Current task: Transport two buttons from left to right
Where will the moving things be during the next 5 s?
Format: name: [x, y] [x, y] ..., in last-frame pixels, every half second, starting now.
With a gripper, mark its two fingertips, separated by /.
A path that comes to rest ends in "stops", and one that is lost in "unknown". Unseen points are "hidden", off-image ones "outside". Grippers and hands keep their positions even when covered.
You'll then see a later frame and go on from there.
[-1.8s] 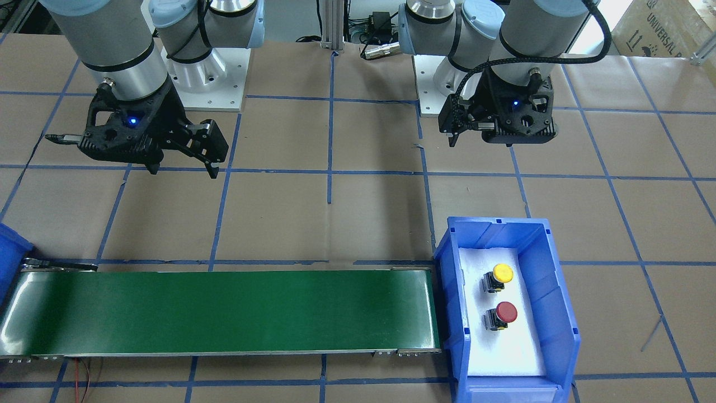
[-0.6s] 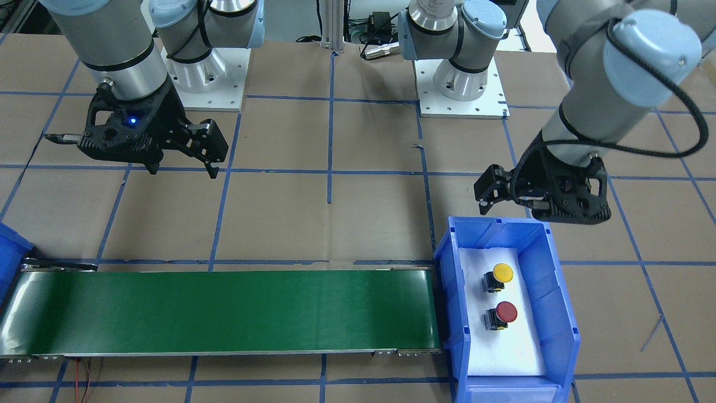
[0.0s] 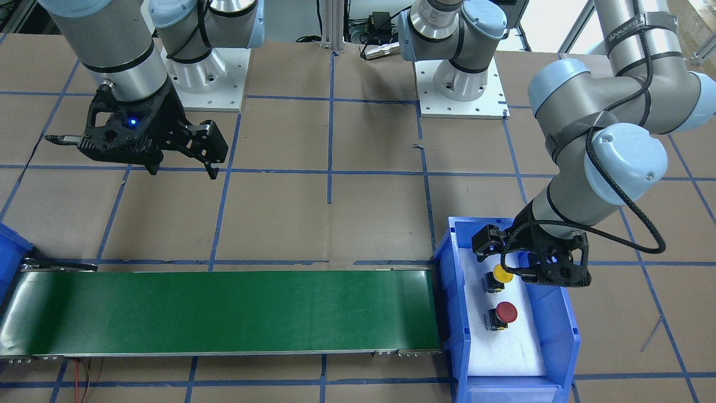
yellow push button: [499, 278] [499, 278] [499, 278] [499, 278] [499, 278] [500, 278] [501, 278] [500, 271] [493, 250] [486, 228] [463, 228]
robot's left gripper: [526, 260]/[480, 256] [524, 266]/[480, 263] [523, 271]/[481, 268] [519, 273]/[478, 270] [522, 274]/[482, 270] [524, 273]/[485, 270] [520, 273]/[484, 271] [513, 276]/[494, 274] [527, 249]/[506, 248] [516, 205]/[494, 204] [441, 240]/[418, 241]
robot's right gripper: [214, 172]/[159, 168] [216, 169]/[160, 164] [216, 171]/[159, 170] [216, 172]/[157, 174] [207, 163]/[146, 164] [212, 152]/[152, 154] [220, 164]/[161, 166] stops

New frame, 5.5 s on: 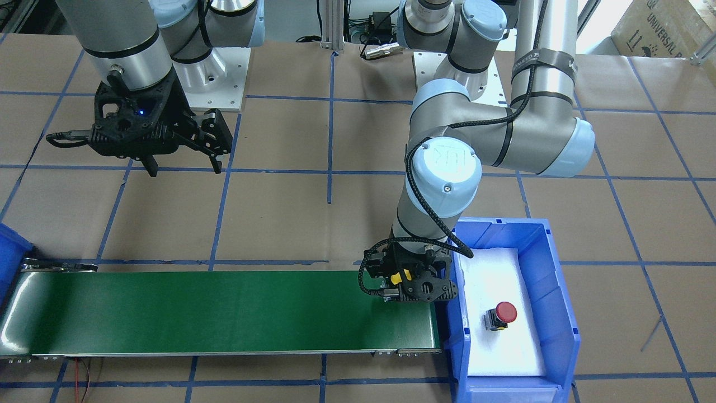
yellow push button: [396, 282] [402, 286] [409, 289] [412, 291] [411, 292] [409, 293] [406, 295] [403, 296] [396, 296] [388, 296] [381, 296]
robot's left gripper: [409, 277]/[388, 278] [408, 286]/[387, 287] [420, 290]/[399, 291] [425, 291]/[404, 292] [426, 290]/[405, 290] [433, 288]/[402, 289] [445, 284]/[396, 286] [467, 269]/[414, 272] [530, 279]/[478, 280] [532, 303]/[483, 304] [527, 314]/[481, 315]

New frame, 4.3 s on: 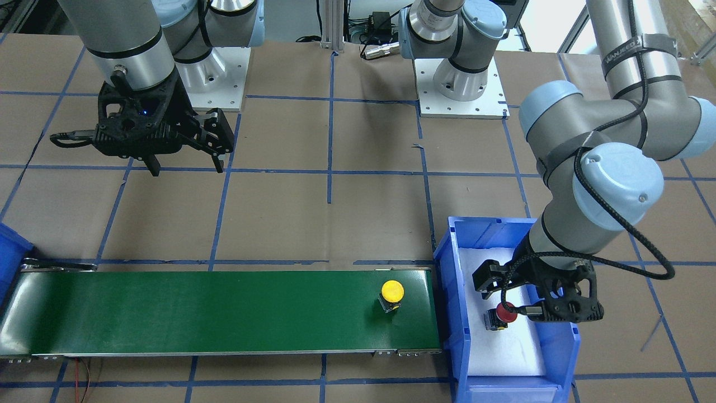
yellow push button: [392, 296] [384, 296] [376, 296] [369, 296] [361, 296] [354, 296] [346, 297] [338, 297] [331, 297] [323, 297] [316, 297]
red push button: [501, 316] [501, 316] [501, 316] [505, 308] [514, 292] [522, 276] [509, 271] [471, 280] [440, 288] [434, 294] [428, 301]
robot's left gripper: [535, 291]/[485, 292] [527, 312]/[479, 313] [530, 313]/[484, 313] [525, 311]/[483, 311] [513, 314]/[492, 314] [530, 297]/[508, 297] [538, 241]/[513, 241] [481, 251]/[457, 253] [450, 286]/[428, 288] [443, 293]/[421, 294] [435, 296]/[414, 297]
robot's right gripper: [219, 166]/[160, 169] [219, 166]/[160, 169] [219, 166]/[160, 169] [219, 166]/[160, 169] [219, 166]/[160, 169] [220, 166]/[160, 169] [219, 167]/[159, 170] [215, 167]/[156, 170] [212, 168]/[152, 172] [199, 172]/[137, 175] [184, 172]/[123, 174]

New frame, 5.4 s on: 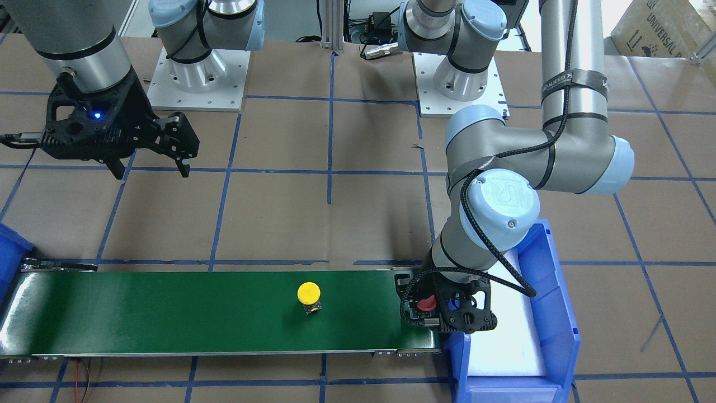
yellow push button: [310, 297] [302, 297] [294, 297] [286, 298] [280, 298] [273, 298] [264, 298] [255, 298] [247, 298] [240, 299] [232, 299]
red push button: [423, 306] [420, 307] [416, 308] [413, 309] [406, 308] [398, 308] [390, 308] [381, 308] [373, 308] [366, 309] [358, 309]
robot's left gripper: [434, 301]/[412, 301] [433, 302]/[412, 303] [437, 302]/[409, 303] [450, 299]/[401, 301] [470, 264]/[417, 264] [512, 195]/[459, 195] [542, 149]/[489, 152] [544, 142]/[492, 145] [545, 143]/[492, 146] stops
robot's right gripper: [185, 170]/[124, 172] [184, 167]/[124, 167] [184, 166]/[123, 166] [184, 166]/[124, 166] [185, 166]/[124, 166] [185, 166]/[125, 167] [189, 171]/[129, 173] [179, 197]/[116, 205] [126, 238]/[61, 259] [69, 270]/[3, 300] [71, 255]/[18, 293]

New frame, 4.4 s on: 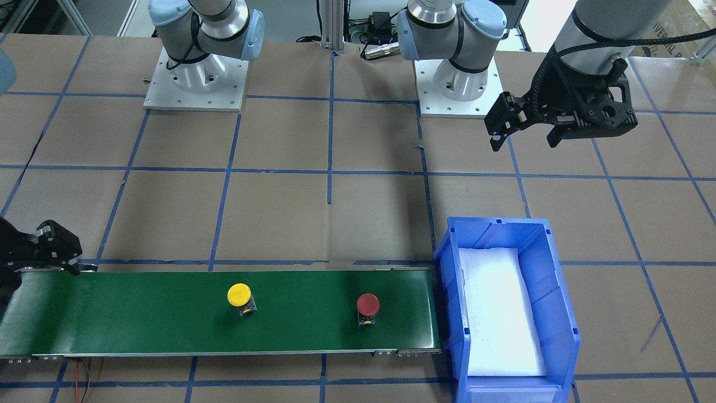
yellow push button: [241, 299] [233, 299] [225, 299] [218, 299] [210, 299] [202, 299] [195, 299] [189, 299] [183, 299] [173, 299] [164, 299]
red push button: [367, 309] [359, 309] [352, 309] [344, 309] [336, 309] [328, 309] [322, 309] [315, 309] [308, 309] [299, 309] [290, 310]
robot's right gripper: [71, 269]/[3, 298] [70, 254]/[15, 291] [79, 258]/[34, 301] [86, 259]/[43, 303] [89, 253]/[50, 296] [90, 255]/[58, 301] [87, 258]/[55, 304] [86, 258]/[53, 304] [85, 259]/[52, 305] [85, 260]/[55, 306] [84, 259]/[62, 307]

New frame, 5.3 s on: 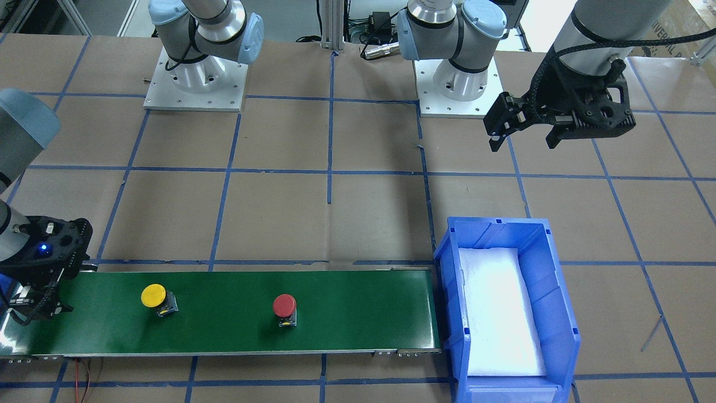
yellow push button: [159, 299] [151, 299] [143, 299] [135, 299] [128, 299] [120, 300] [114, 300] [107, 300] hidden hidden hidden
red push button: [285, 310] [277, 310] [270, 310] [262, 310] [255, 310] [247, 310] [240, 310] [233, 310] [226, 310] [219, 311] [213, 311]
robot's right gripper: [82, 260]/[65, 308] [82, 260]/[66, 308] [82, 261]/[66, 308] [83, 260]/[66, 308] [97, 264]/[80, 312] [108, 271]/[94, 318] [110, 274]/[96, 322] [110, 276]/[96, 322] [102, 291]/[95, 313] [80, 296]/[71, 319] outside

